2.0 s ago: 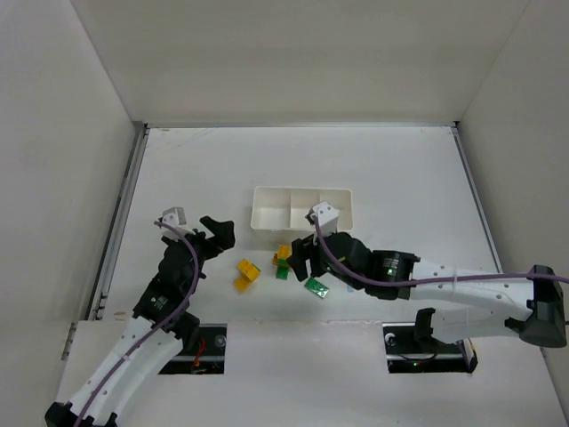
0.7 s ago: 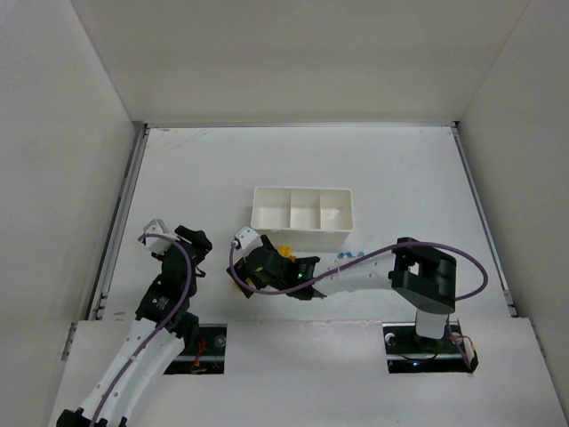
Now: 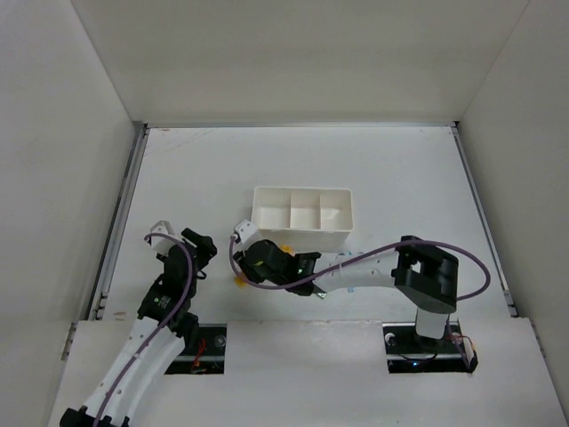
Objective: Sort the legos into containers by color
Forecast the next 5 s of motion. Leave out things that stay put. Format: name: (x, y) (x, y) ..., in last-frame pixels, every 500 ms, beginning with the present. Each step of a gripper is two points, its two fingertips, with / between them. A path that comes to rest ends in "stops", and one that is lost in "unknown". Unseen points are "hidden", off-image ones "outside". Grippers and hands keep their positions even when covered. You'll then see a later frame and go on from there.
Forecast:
yellow rectangular brick: (241, 280) (253, 227) (259, 219) (261, 214) (266, 215) (272, 209) hidden hidden (275, 224) stops
rounded yellow brick with orange print: hidden (262, 213) (270, 205) (276, 201) (291, 198) (321, 191) (327, 195) (317, 198) (308, 190) (302, 185) (298, 187)
small green brick: hidden hidden (266, 215) (268, 212) (282, 207) (310, 196) (316, 201) (308, 204) (299, 194) (291, 188) (288, 192)
robot's left gripper: (193, 250)/(208, 238) (214, 232)/(228, 223) (240, 221)/(252, 215) (256, 219)/(264, 216) (262, 219)/(267, 217) (267, 211)/(273, 209) (266, 204)/(282, 201) (290, 211)/(305, 208) (282, 203)/(295, 194) (282, 196)/(291, 185) (282, 189)/(287, 183)
robot's right gripper: (243, 265)/(250, 258) (264, 206)/(274, 202) (269, 207)/(278, 204) (271, 204)/(279, 201) (285, 199)/(293, 197) (320, 187)/(327, 186) (321, 195)/(329, 194) (312, 198)/(318, 198) (305, 185)/(307, 189) (298, 181)/(297, 185) (295, 182)/(293, 187)

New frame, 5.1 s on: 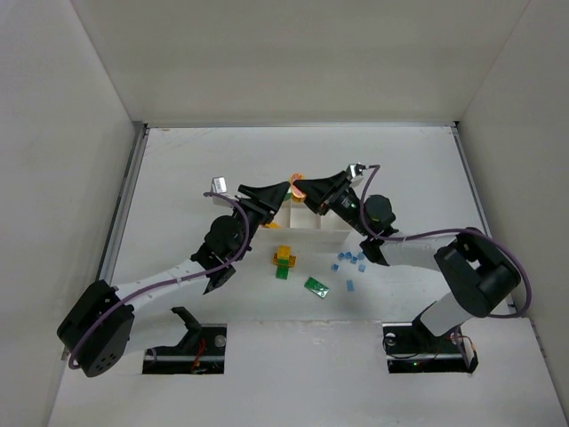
rounded yellow brick with orange print: (298, 187) (314, 189) (350, 180) (371, 185) (320, 197) (278, 203) (272, 208) stops
small green brick: (288, 192) (288, 196) (315, 197) hidden (335, 226) hidden hidden (335, 226) (335, 226) (335, 226) hidden
green rectangular brick: (282, 272) (282, 272) (282, 272) (282, 272) (282, 272) (282, 272) (282, 272) (282, 272) (282, 272) (283, 274) (284, 251)
yellow brick with black stripes: (284, 261) (284, 261) (284, 261) (284, 261) (284, 261) (284, 261) (284, 261) (284, 261) hidden hidden (285, 237)
robot's left gripper: (282, 189)/(287, 183) (276, 192)/(282, 186) (308, 196)/(318, 191) (333, 204)/(351, 203) (296, 197)/(308, 195) (248, 218)/(258, 215) (243, 230)/(253, 228) (245, 238)/(255, 235) (242, 238)/(253, 235) (239, 238)/(250, 235) (248, 237)/(260, 236)
robot's right gripper: (295, 182)/(293, 187) (312, 182)/(310, 187) (349, 173)/(350, 177) (368, 179)/(372, 182) (329, 192)/(335, 194) (275, 200)/(283, 200) (275, 203)/(288, 202) (273, 252)/(298, 245) (272, 252)/(290, 247) (278, 256)/(290, 252) (283, 235)/(296, 233)

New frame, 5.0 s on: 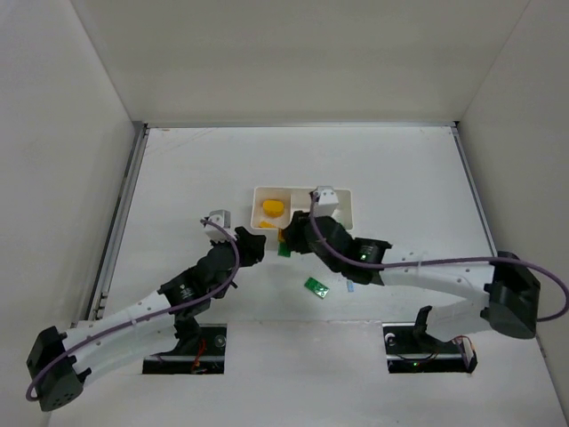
green rectangular brick: (284, 250) (294, 234) (295, 230) (301, 223) (304, 221) (305, 222) (288, 252) hidden hidden (264, 273) (264, 273)
yellow brick with black stripes: (285, 237) (296, 221) (298, 218) (305, 215) (309, 215) (311, 217) (293, 251) (278, 273) (272, 279) stops
robot's left gripper: (251, 237)/(263, 235) (283, 239)/(299, 243) (290, 233)/(300, 235) (298, 228)/(304, 229) (302, 228)/(307, 229) (303, 226)/(308, 227) (281, 266)/(285, 267) (268, 275)/(275, 274) (251, 268)/(268, 266) (251, 245)/(269, 243) (267, 226)/(288, 231)
robot's right gripper: (284, 230)/(297, 228) (297, 215)/(309, 215) (297, 214)/(309, 214) (310, 212)/(319, 211) (332, 204)/(339, 204) (333, 205)/(340, 205) (331, 212)/(339, 213) (316, 223)/(324, 223) (308, 223)/(316, 222) (294, 229)/(302, 228) (284, 218)/(288, 221)

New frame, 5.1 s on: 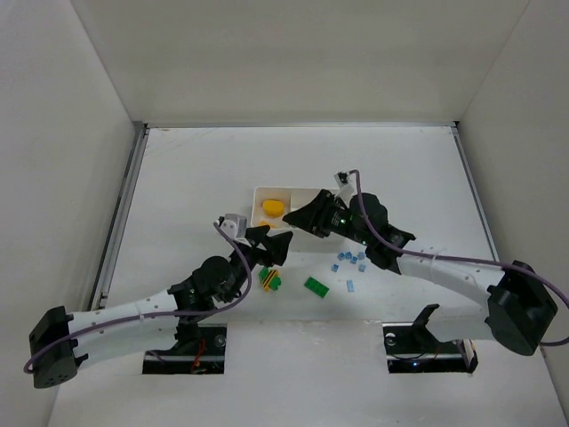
robot's left gripper: (269, 225)/(290, 231) (279, 219)/(295, 227) (279, 218)/(295, 227) (281, 220)/(294, 228) (281, 224)/(292, 231) (282, 229)/(292, 236) (282, 229)/(292, 237) (281, 228)/(291, 234) (279, 226)/(289, 232) stops
robot's right gripper: (283, 218)/(288, 220) (274, 220)/(276, 224) (274, 221)/(274, 226) (273, 223)/(274, 228) (274, 222)/(274, 231) (278, 221)/(278, 230) (284, 214)/(286, 223) (292, 215)/(293, 222) (292, 216)/(293, 220) (289, 219)/(290, 224) (291, 221)/(291, 225)

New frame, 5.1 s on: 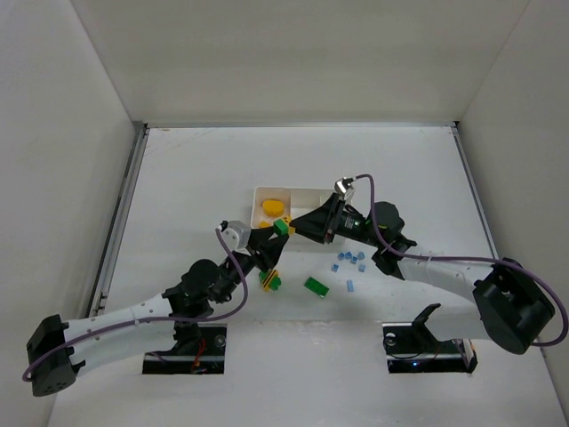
small yellow square brick: (289, 225) (290, 218) (281, 206) (278, 208) (278, 222) hidden hidden (278, 222) stops
green square brick: (281, 227) (268, 219) (261, 216) (264, 217) (293, 213) (328, 206) hidden (327, 211) stops
robot's left gripper: (276, 226)/(286, 232) (265, 219)/(275, 225) (257, 218)/(267, 222) (253, 217)/(263, 220) (287, 216)/(297, 219) (330, 210)/(340, 213) (321, 206)/(339, 212) (254, 229)/(270, 229) (261, 261)/(276, 263) (260, 270)/(269, 272) (263, 270)/(267, 271)
robot's right gripper: (291, 222)/(291, 226) (294, 219)/(294, 222) (282, 203)/(285, 206) (275, 197)/(286, 203) (341, 187)/(344, 189) (359, 197)/(368, 202) (359, 198)/(367, 202) (295, 261)/(309, 254) (286, 290)/(301, 277) stops

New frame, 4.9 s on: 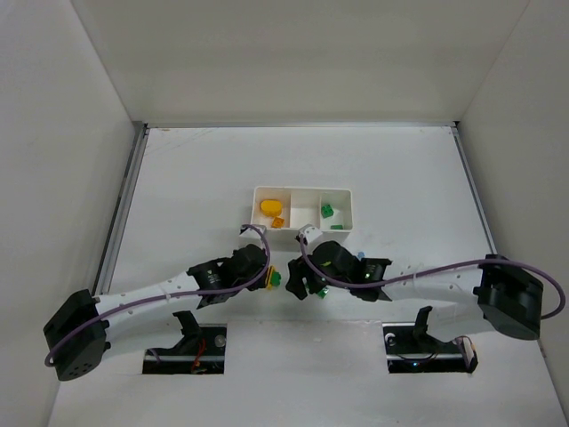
green rectangular brick: hidden hidden hidden hidden (279, 256) (286, 238) (321, 206) (328, 215) (332, 219) stops
yellow brick with black stripes: (270, 278) (284, 265) (286, 269) (286, 270) (289, 259) (308, 243) (323, 245) (324, 241) (319, 236) (314, 228) (314, 227)
robot's left gripper: (261, 273)/(266, 273) (277, 260)/(281, 261) (280, 262)/(285, 264) (279, 264)/(284, 266) (271, 246)/(276, 247) (276, 233)/(281, 234) (321, 202)/(326, 203) (311, 203)/(324, 204) (295, 232)/(310, 225) (302, 232)/(312, 225) (304, 229)/(310, 224)
robot's right gripper: (286, 286)/(302, 274) (282, 280)/(295, 266) (287, 277)/(297, 265) (288, 275)/(295, 268) (290, 268)/(297, 262) (306, 250)/(314, 245) (323, 250)/(331, 246) (324, 248)/(332, 245) (318, 240)/(327, 237) (311, 231)/(319, 229) (312, 231)/(320, 229)

